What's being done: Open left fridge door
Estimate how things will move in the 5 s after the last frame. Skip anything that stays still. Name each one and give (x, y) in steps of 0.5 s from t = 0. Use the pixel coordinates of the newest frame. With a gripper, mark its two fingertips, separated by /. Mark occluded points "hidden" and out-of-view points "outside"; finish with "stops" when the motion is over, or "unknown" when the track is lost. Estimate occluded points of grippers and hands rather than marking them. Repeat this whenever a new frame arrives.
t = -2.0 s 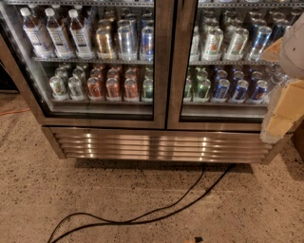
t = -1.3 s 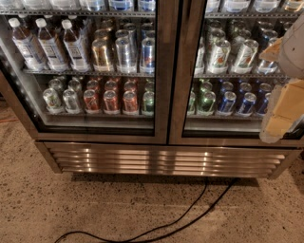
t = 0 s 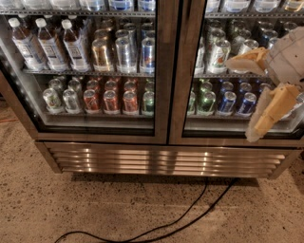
robot gripper: (227, 64)/(250, 140) (222, 69)/(249, 144) (210, 71)/(246, 143) (195, 72)/(241, 140) (188, 69)/(232, 132) (181, 68)/(222, 127) (179, 69)/(207, 126) (180, 69)/(207, 127) (178, 68)/(205, 126) (176, 60)/(203, 121) (170, 57)/(200, 118)

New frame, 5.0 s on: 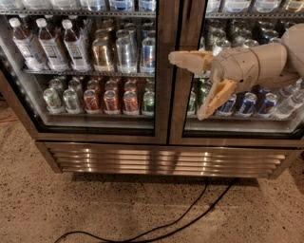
steel-framed glass fridge door: (92, 68) (92, 68) (92, 68) (92, 68) (92, 68) (92, 68) (92, 68) (95, 69) (105, 70) (95, 73) (82, 78)
robot gripper: (170, 57)/(200, 118) (167, 57)/(202, 117) (167, 57)/(199, 115) (167, 57)/(196, 113) (169, 55)/(193, 112) (175, 52)/(188, 111) (179, 47)/(185, 104) (179, 39)/(182, 97) (177, 29)/(180, 90) (175, 22)/(179, 86) (174, 22)/(177, 85)

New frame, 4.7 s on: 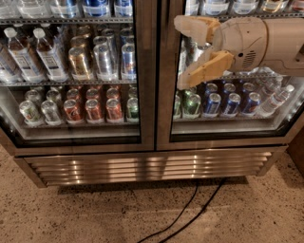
steel-framed glass fridge door: (79, 76) (84, 79) (85, 81) (85, 81) (85, 81) (85, 81) (85, 81) (93, 79) (101, 78) stops
robot gripper: (175, 22)/(179, 86) (173, 22)/(176, 85) (166, 24)/(168, 82) (160, 27)/(161, 79) (179, 22)/(175, 76) (184, 22)/(181, 73) (174, 20)/(166, 66) (167, 21)/(151, 58) (172, 25)/(151, 51) (171, 25)/(149, 44) (168, 26)/(152, 35)

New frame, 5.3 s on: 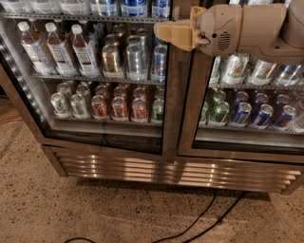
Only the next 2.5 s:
steel-framed glass fridge door: (101, 77) (99, 76) (95, 74) (93, 68) stops
robot gripper: (165, 26)/(155, 29) (154, 26)/(151, 30) (153, 27)/(151, 31) stops

